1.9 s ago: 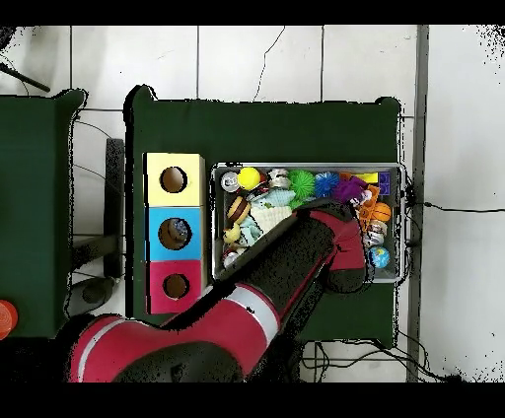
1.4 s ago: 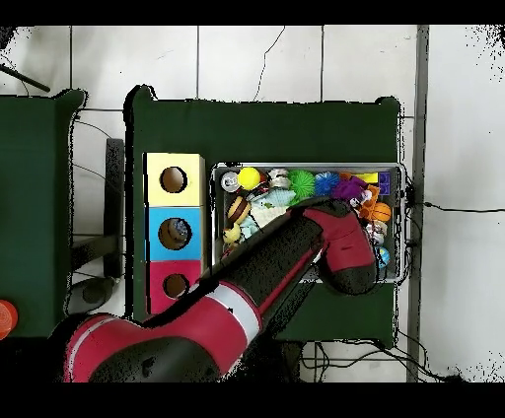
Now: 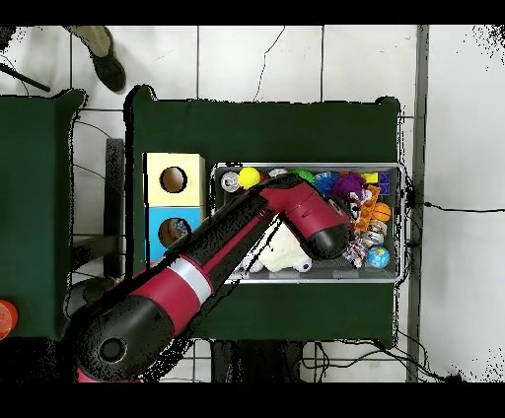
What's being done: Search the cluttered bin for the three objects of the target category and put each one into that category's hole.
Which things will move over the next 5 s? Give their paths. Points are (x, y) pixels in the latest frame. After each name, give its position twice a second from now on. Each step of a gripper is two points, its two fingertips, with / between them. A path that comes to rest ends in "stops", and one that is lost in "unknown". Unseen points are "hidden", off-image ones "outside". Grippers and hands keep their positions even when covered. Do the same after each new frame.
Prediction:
robot gripper: (322, 203)/(342, 212) (324, 199)/(345, 208) (323, 193)/(344, 203) (321, 190)/(342, 199) (323, 190)/(343, 200) (326, 192)/(346, 201) (328, 194)/(349, 203) (328, 194)/(348, 203) (321, 195)/(342, 205) (312, 196)/(333, 206) (306, 198)/(326, 207)

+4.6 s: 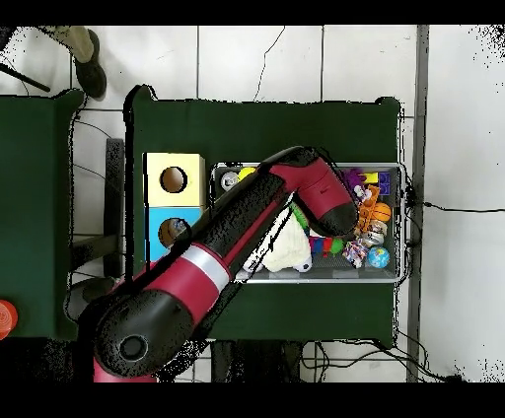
robot gripper: (310, 196)/(331, 206) (305, 198)/(325, 207) (291, 201)/(311, 210) (280, 204)/(301, 214) (290, 211)/(310, 220) (300, 213)/(320, 222) (309, 212)/(330, 220) (313, 209)/(335, 216) (317, 206)/(339, 212) stops

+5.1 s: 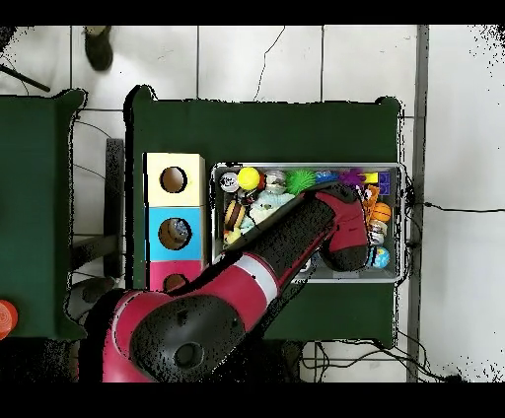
robot gripper: (320, 205)/(342, 211) (317, 205)/(338, 214) (317, 205)/(338, 215) (319, 205)/(340, 215) (322, 205)/(343, 215) (327, 206)/(347, 215) (327, 205)/(348, 215) (326, 202)/(347, 211) (325, 201)/(346, 211) (319, 207)/(340, 217) (314, 217)/(334, 226)

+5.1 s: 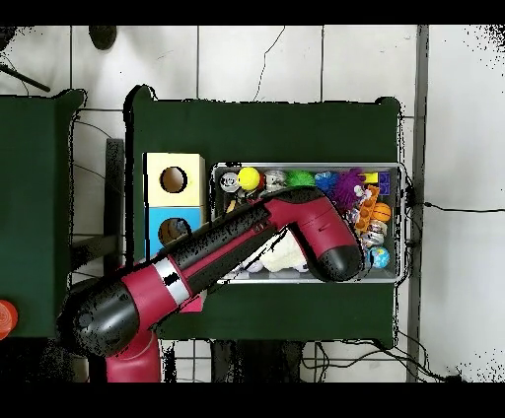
robot gripper: (313, 218)/(334, 227) (312, 219)/(333, 229) (316, 211)/(337, 220) (318, 206)/(339, 215) (317, 204)/(338, 213) (316, 203)/(336, 212) (315, 202)/(336, 212) (316, 203)/(336, 212) (318, 204)/(336, 212) (321, 205)/(333, 210) (322, 199)/(334, 205)

